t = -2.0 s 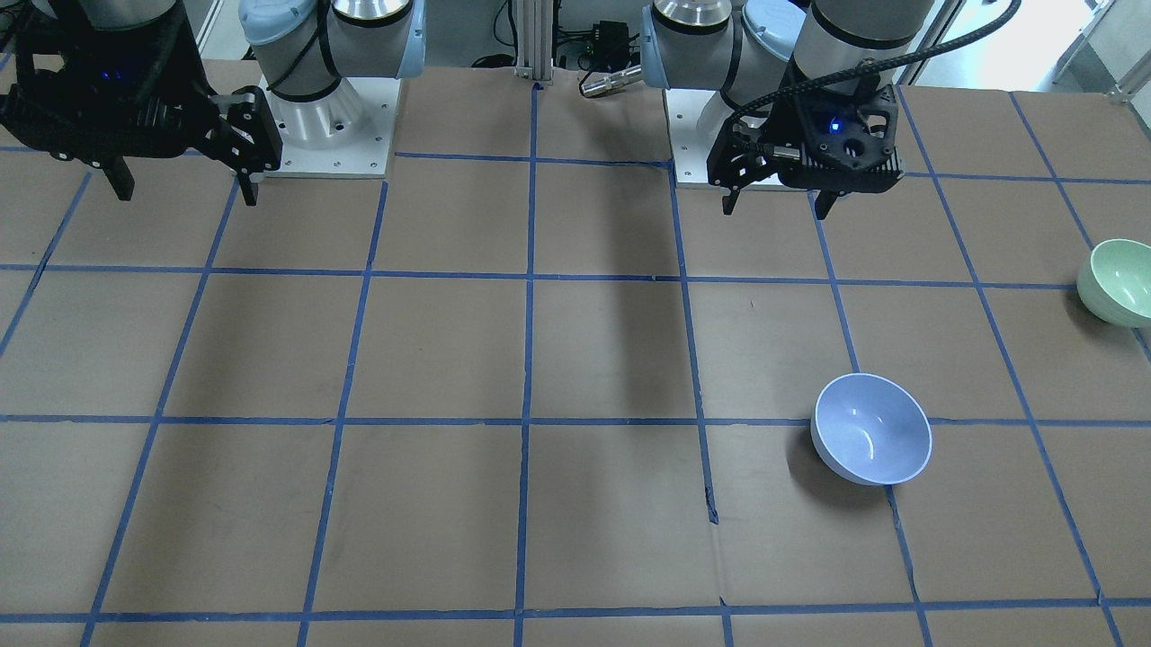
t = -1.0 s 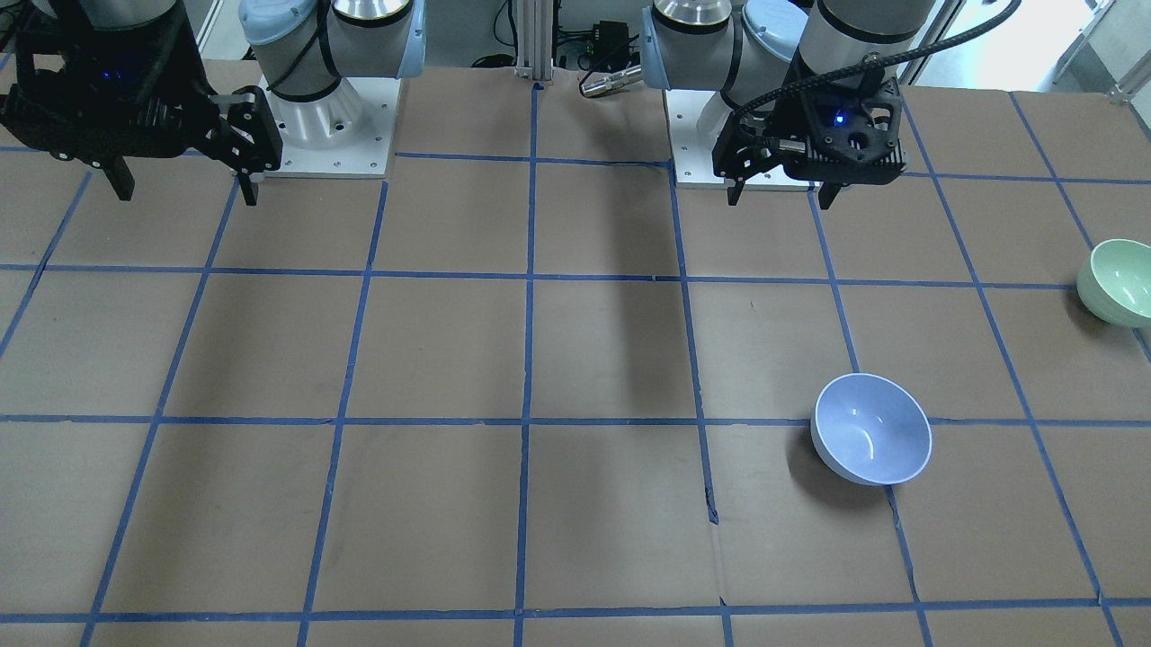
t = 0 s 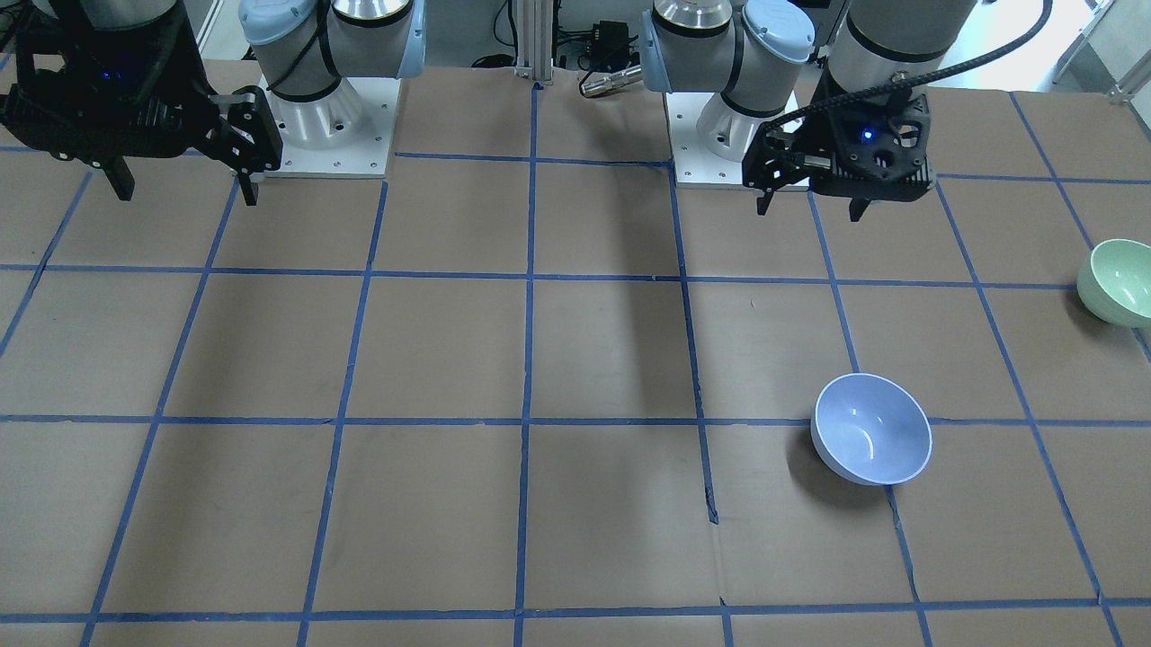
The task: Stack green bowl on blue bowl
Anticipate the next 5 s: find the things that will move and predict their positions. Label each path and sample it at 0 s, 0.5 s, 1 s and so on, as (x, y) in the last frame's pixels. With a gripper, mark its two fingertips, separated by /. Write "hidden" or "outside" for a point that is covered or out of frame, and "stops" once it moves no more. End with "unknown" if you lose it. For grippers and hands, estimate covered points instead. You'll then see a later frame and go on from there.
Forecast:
robot's left gripper: (849, 216)/(765, 210) (947, 239)/(862, 219) (1045, 244)/(964, 219) (1106, 242)/(1036, 204) outside/(1088, 210) (1149, 249)/(1095, 205) (1139, 253)/(1093, 209) (1144, 264)/(1100, 222) (1125, 269)/(1087, 228) (1119, 276)/(1082, 235) (1111, 279)/(1079, 241)

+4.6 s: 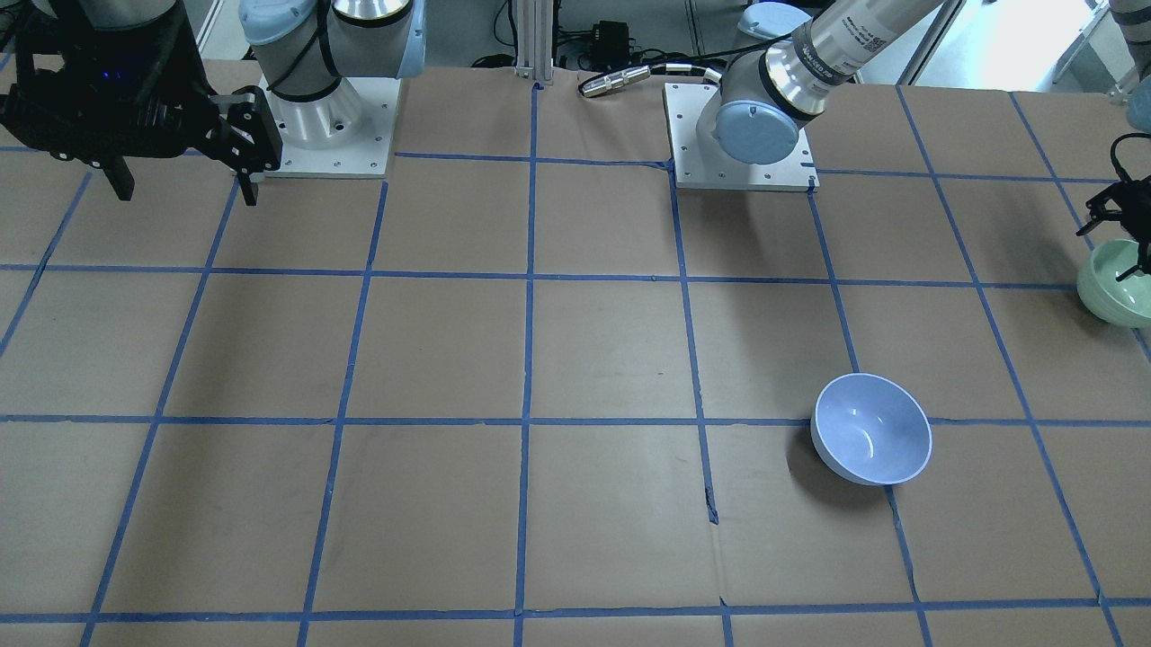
green bowl: (1124, 282) (1125, 284) (1127, 286) (1131, 291) (1139, 299) (1144, 335) (1149, 380) (1110, 416) (1024, 431) (926, 426) (908, 429)
robot's left gripper: (1118, 278)/(1081, 236) (1106, 277)/(1080, 247) (1095, 265)/(1092, 262) (1096, 266)/(1093, 262) (1107, 267)/(1104, 264) (1133, 277)/(1130, 274) (1149, 329)/(1146, 326) (1085, 378)/(1081, 375) (950, 387)/(946, 384) (868, 381)/(865, 378) (857, 388)/(853, 385)

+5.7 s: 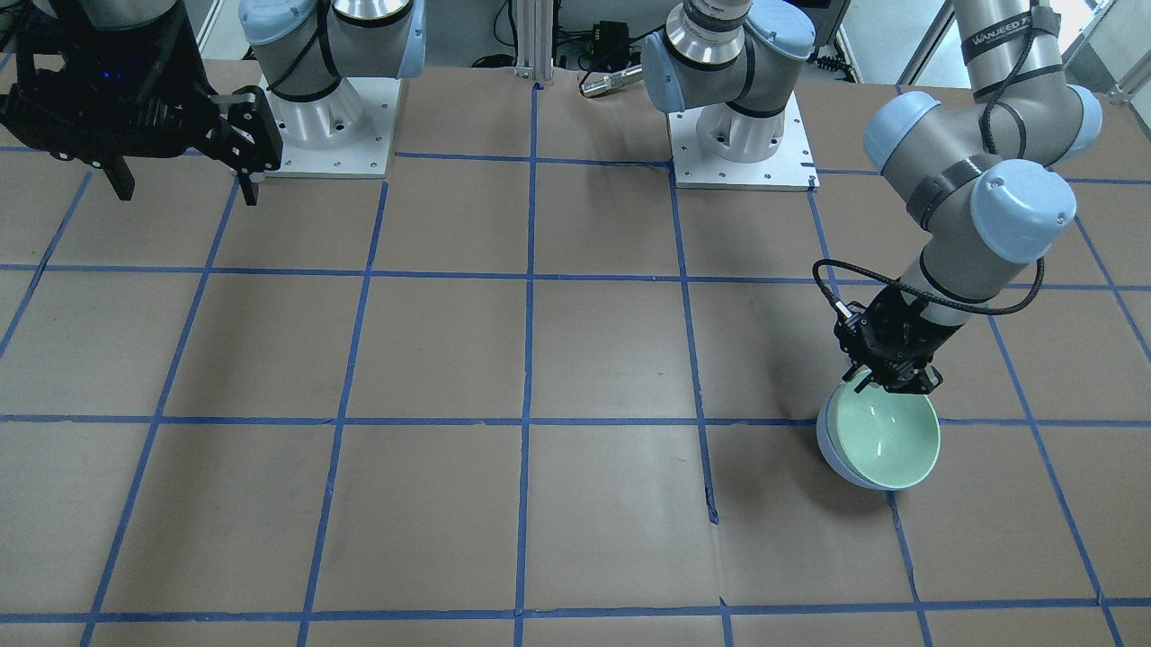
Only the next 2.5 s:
robot's left gripper: (856, 386)/(848, 379) (886, 382)/(836, 351) (894, 350)/(816, 326) (861, 305)/(778, 299) (823, 249)/(740, 248) (813, 216)/(729, 216)

